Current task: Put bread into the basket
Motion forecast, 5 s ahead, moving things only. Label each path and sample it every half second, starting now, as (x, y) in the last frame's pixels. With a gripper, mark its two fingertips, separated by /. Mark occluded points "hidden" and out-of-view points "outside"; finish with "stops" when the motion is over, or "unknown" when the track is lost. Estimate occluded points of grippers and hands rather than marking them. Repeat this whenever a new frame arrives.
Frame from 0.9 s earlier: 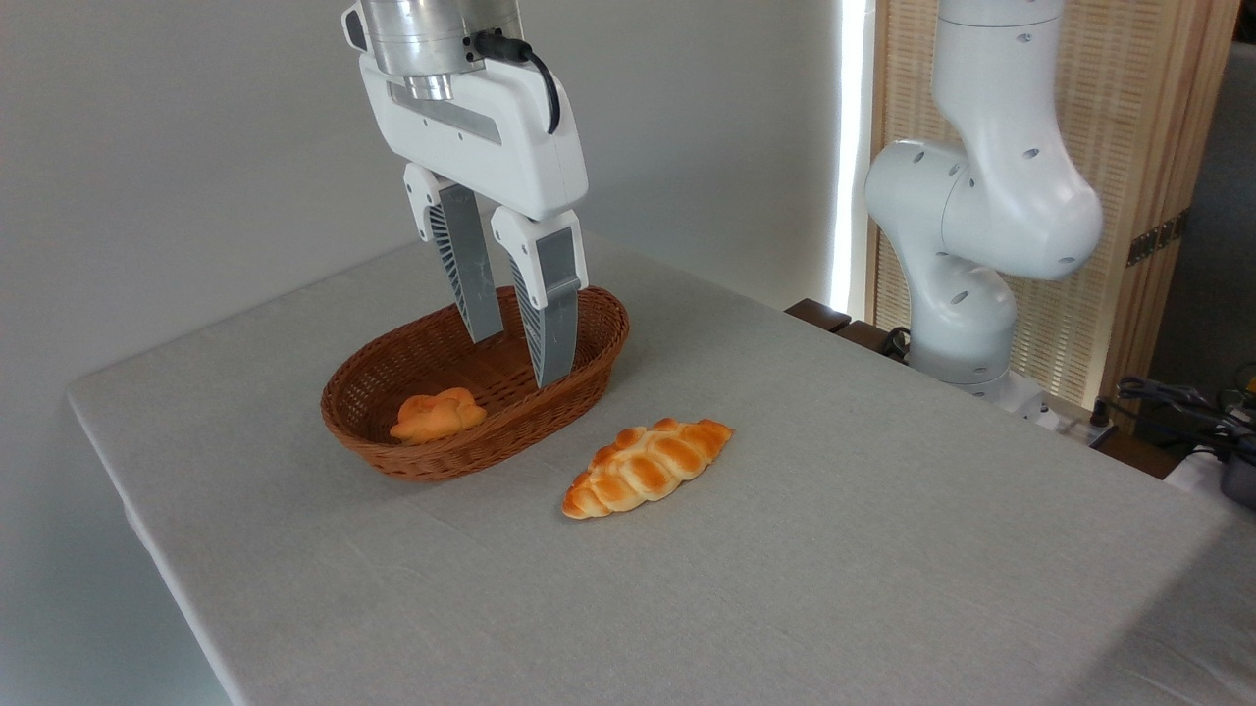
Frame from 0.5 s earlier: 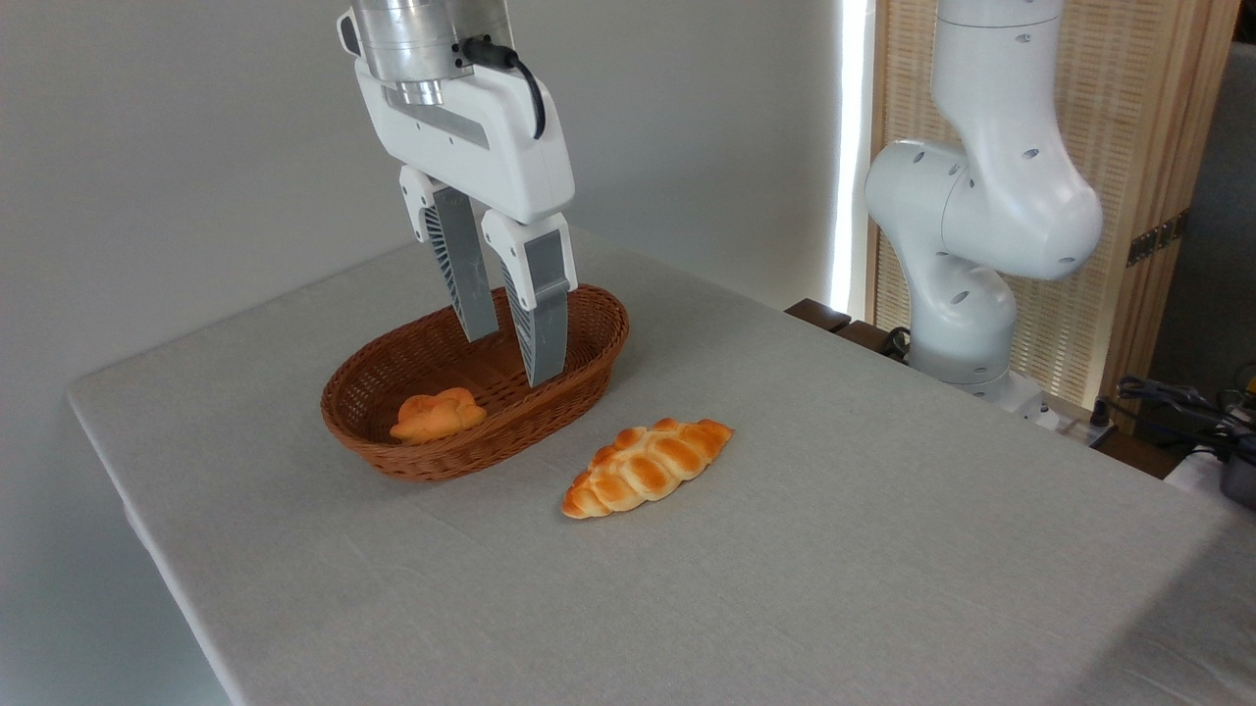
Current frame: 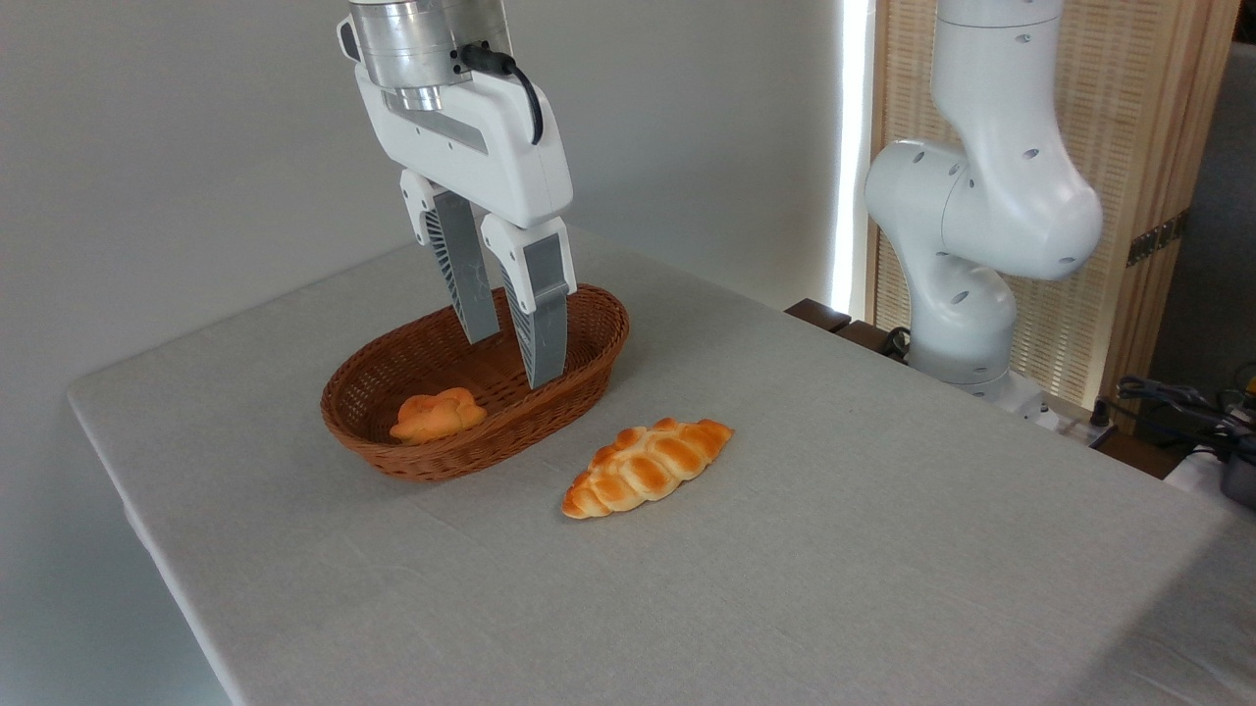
long golden croissant bread: (646, 467) (646, 467) (646, 467) (646, 467) (646, 467) (646, 467) (652, 473) (653, 477) (628, 430) (558, 336) (509, 335)
robot gripper: (483, 335)/(546, 380) (481, 333)/(540, 378) (535, 370)/(593, 414) (583, 404)/(639, 447) (601, 424)/(655, 468) (612, 439)/(667, 484) (626, 455)/(671, 494) (634, 466)/(668, 496) (612, 415)/(645, 446) (545, 325)/(568, 350) (498, 326)/(517, 347)

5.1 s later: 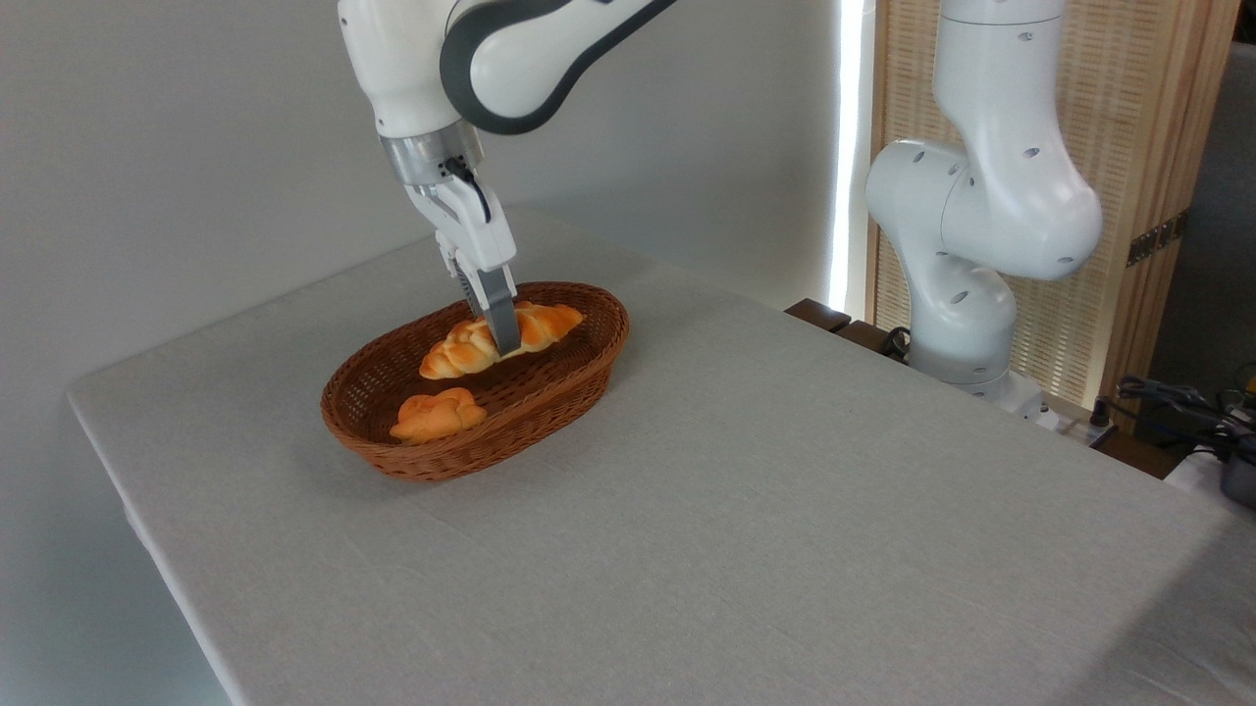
long golden croissant bread: (500, 339) (502, 375) stops
robot gripper: (491, 331)/(508, 351) (481, 329)/(516, 363) (477, 330)/(513, 363) (467, 331)/(506, 365) (467, 331)/(506, 365) (467, 331)/(506, 365) (467, 331)/(506, 365) (463, 329)/(502, 363) (422, 312)/(469, 349) (439, 302)/(487, 347) (468, 319)/(529, 368)

